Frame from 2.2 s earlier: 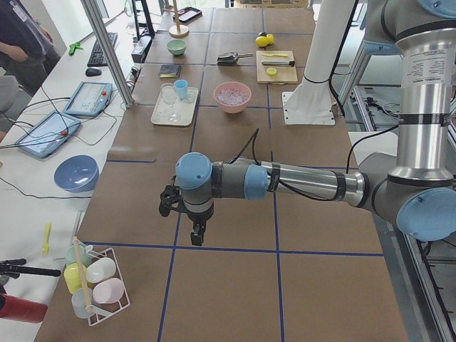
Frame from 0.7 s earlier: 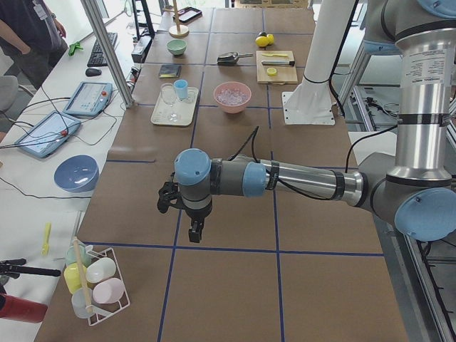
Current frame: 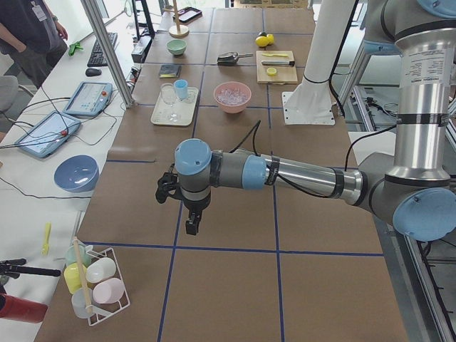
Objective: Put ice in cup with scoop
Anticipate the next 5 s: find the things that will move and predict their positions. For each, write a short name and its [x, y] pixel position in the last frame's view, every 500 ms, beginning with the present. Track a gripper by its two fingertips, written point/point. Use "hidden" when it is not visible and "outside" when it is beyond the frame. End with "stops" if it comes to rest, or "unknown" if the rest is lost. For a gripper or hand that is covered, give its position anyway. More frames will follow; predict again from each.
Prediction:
robot's left gripper: [195, 230]/[202, 205] [174, 211]/[185, 188] [157, 191]/[175, 174] [167, 171]/[185, 159] [183, 152]/[202, 144] [196, 135]/[213, 130] [208, 123]/[225, 120] [219, 121]/[235, 120] [221, 116]/[237, 117] stops
robot's right gripper: [235, 10]/[235, 5] [227, 6]/[226, 1] [222, 7]/[221, 2] [221, 9]/[219, 4] [221, 9]/[219, 4] [221, 9]/[219, 4] [221, 10]/[219, 5] [221, 13]/[219, 8] [222, 16]/[221, 11] [221, 19]/[219, 15] [217, 21]/[217, 17]

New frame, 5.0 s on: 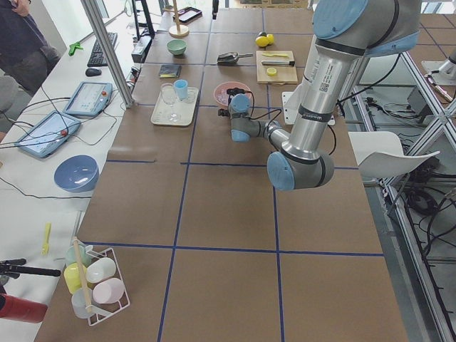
robot's right gripper: [217, 21]/[216, 17] [229, 34]/[229, 28] [243, 45]/[242, 39] [250, 55]/[249, 48] [252, 60]/[250, 53] [252, 61]/[251, 56] [252, 61]/[251, 57] [252, 60]/[251, 58] [251, 55]/[250, 54] [250, 49]/[248, 48] [251, 50]/[249, 48]

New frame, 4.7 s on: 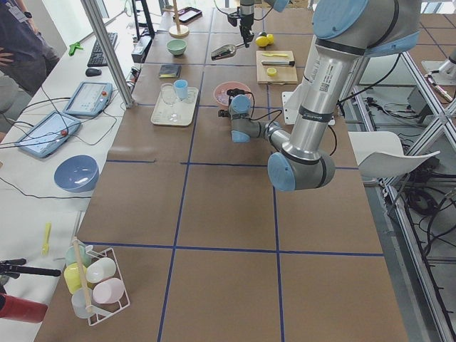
metal ice scoop: [226, 51] [231, 58] [236, 66] [240, 71] [245, 74] [245, 79] [241, 85] [239, 88] [237, 87] [236, 83] [235, 79]
robot's right gripper: [249, 49]/[248, 47] [253, 52]/[251, 50] [257, 56]/[255, 54] [264, 57]/[262, 55] [267, 58]/[264, 56] [265, 62]/[262, 60] [260, 71]/[257, 69] [257, 77]/[254, 75] [255, 80]/[252, 78] [254, 80]/[251, 79] [254, 75]/[251, 74]

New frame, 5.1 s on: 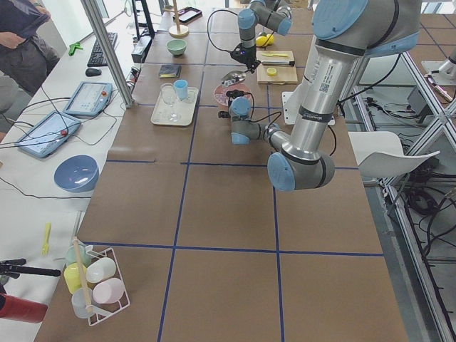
metal ice scoop: [235, 78] [222, 71] [209, 65] [199, 60] [195, 62] [191, 64] [193, 65] [195, 65] [195, 64] [196, 61] [196, 54]
robot's right gripper: [254, 74]/[251, 72] [249, 63]/[247, 62] [242, 55]/[240, 53] [223, 59]/[222, 56] [218, 58]/[216, 55] [217, 54]/[215, 51] [217, 52]/[215, 49] [217, 51]/[215, 49] [217, 49]/[214, 47] stops

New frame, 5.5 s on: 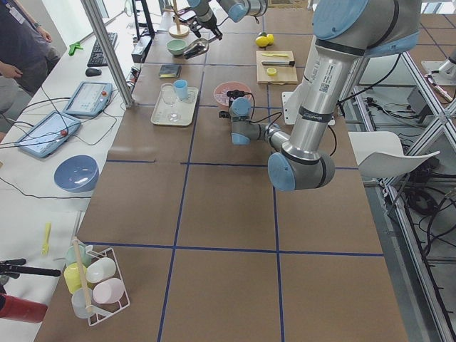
metal ice scoop: [197, 48] [205, 44] [213, 41] [219, 40] [222, 46] [225, 53] [227, 57] stops
robot's left gripper: [224, 116]/[240, 116] [222, 116]/[238, 115] [212, 122]/[229, 120] [205, 127]/[222, 123] stops
robot's right gripper: [223, 40]/[221, 38] [233, 39]/[232, 36] [240, 41]/[240, 39] [244, 46]/[244, 43] [247, 55]/[247, 53] [248, 59]/[248, 57] [251, 61]/[251, 59] stops

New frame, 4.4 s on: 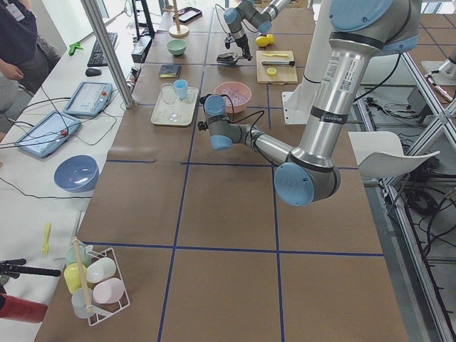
robot's left gripper: [205, 129]/[223, 125] [206, 129]/[223, 125] [205, 129]/[223, 125] [205, 128]/[222, 124] [198, 128]/[215, 124] [183, 135]/[201, 129] [170, 158]/[188, 150] [160, 192]/[177, 178] [159, 231]/[172, 210] [190, 255]/[195, 228] [191, 253]/[196, 226]
robot's right gripper: [252, 62]/[252, 60] [252, 62]/[252, 60] [251, 64]/[251, 57] [239, 52]/[240, 44] [225, 32]/[224, 24] [224, 15]/[221, 8] [232, 7]/[230, 1] [234, 8]/[233, 3] stops

